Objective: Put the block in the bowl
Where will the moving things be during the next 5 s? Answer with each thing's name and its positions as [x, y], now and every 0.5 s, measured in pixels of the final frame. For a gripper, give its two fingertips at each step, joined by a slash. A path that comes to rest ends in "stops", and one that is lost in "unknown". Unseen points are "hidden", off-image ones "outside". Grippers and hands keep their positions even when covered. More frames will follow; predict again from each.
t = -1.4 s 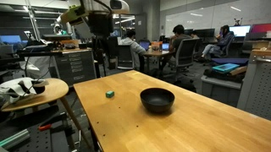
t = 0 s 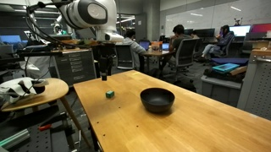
green block: [110, 94] [110, 94] [110, 94] [110, 94] [111, 93] [113, 92] [116, 88] [125, 82] [137, 84] [148, 92] [159, 99]
gripper: [105, 80]/[109, 76] [108, 86]/[115, 81] [111, 91]/[117, 86] [108, 95]/[115, 90] [108, 95]/[114, 92] [110, 95]/[114, 92] [114, 91]/[118, 88] [122, 83]/[126, 80] [137, 85]/[141, 82] [152, 92]/[155, 88] [158, 103]/[161, 99]

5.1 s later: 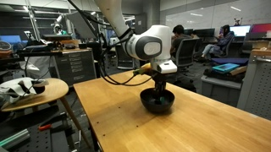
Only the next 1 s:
gripper: [158, 104]/[161, 100] [159, 105]/[163, 98] [162, 89]/[164, 82]

